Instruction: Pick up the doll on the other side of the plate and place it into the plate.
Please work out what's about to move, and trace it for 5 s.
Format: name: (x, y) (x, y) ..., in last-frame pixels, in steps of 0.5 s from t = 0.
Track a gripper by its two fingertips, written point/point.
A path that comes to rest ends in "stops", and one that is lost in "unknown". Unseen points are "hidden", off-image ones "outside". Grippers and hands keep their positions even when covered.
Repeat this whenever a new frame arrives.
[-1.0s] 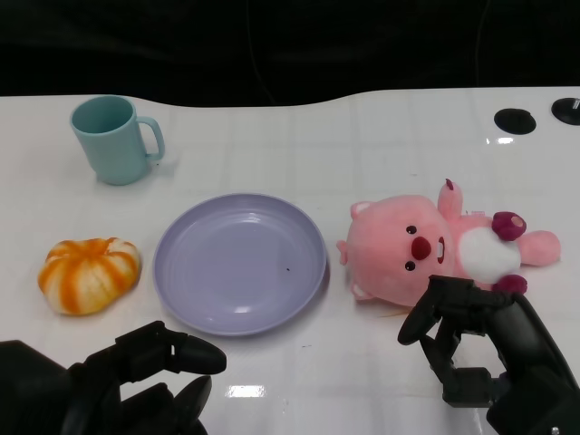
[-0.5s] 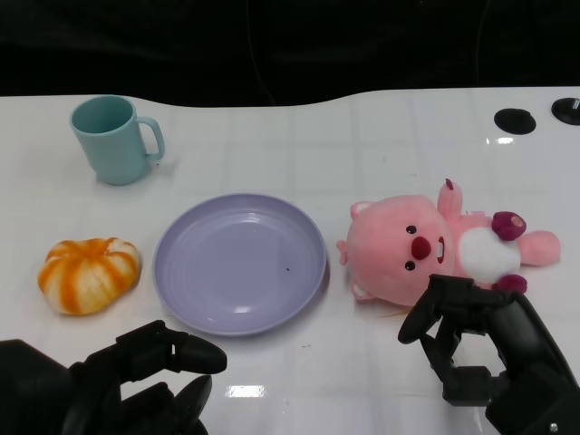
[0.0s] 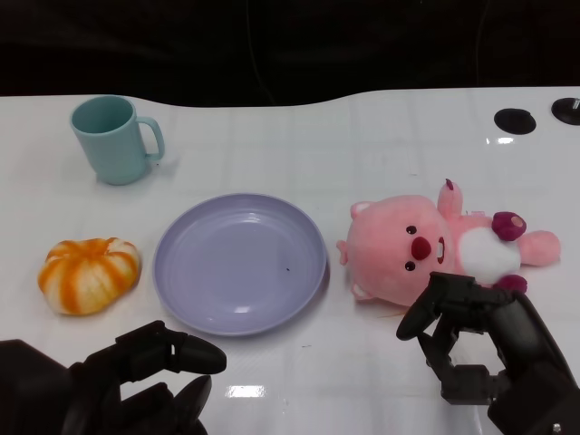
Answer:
pink plush doll: (437, 249) (437, 249) (437, 249) (437, 249) (437, 248) (436, 242) (429, 235) (422, 234) (420, 229) (426, 219) (384, 195)
left gripper: (208, 378)/(224, 362) (207, 380)/(223, 364) (206, 381)/(223, 366) (206, 383)/(222, 367) (207, 385)/(224, 370) (208, 389)/(225, 374) (208, 391)/(227, 377) (211, 391)/(231, 376) (212, 396)/(233, 382) (212, 409)/(234, 395) (215, 422)/(236, 409)
right gripper: (419, 333)/(400, 336) (436, 318)/(418, 287) (453, 303)/(437, 238) (465, 290)/(453, 201) (460, 280)/(456, 208) (455, 268)/(455, 210) (446, 257)/(446, 203) (440, 257)/(437, 204) (438, 253)/(436, 201) (442, 241)/(444, 191) (402, 214)/(403, 164)

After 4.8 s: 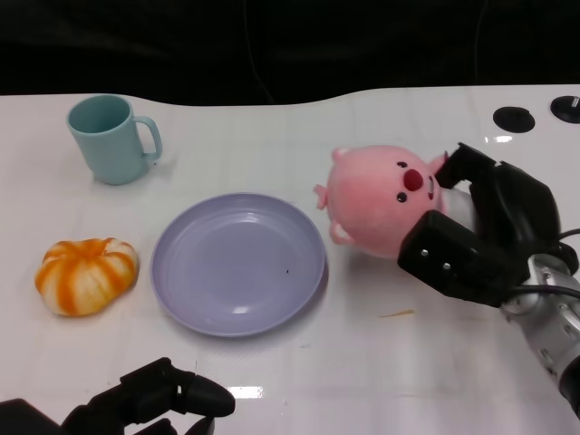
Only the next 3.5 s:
pink plush doll: (420, 206) (331, 179) (267, 199) (235, 221) (247, 241) stops
left gripper: (211, 418)/(233, 405) (220, 430)/(241, 416) (230, 428)/(250, 414) (232, 426)/(253, 412) (224, 424)/(248, 411) (223, 418)/(246, 404) (219, 414)/(238, 399) (215, 413)/(230, 395)
right gripper: (436, 227)/(440, 179) (352, 195)/(348, 141) (291, 207)/(283, 157) (252, 224)/(236, 169) (255, 238)/(227, 172) (290, 225)/(268, 160) (347, 259)/(328, 205) (404, 312)/(386, 273)

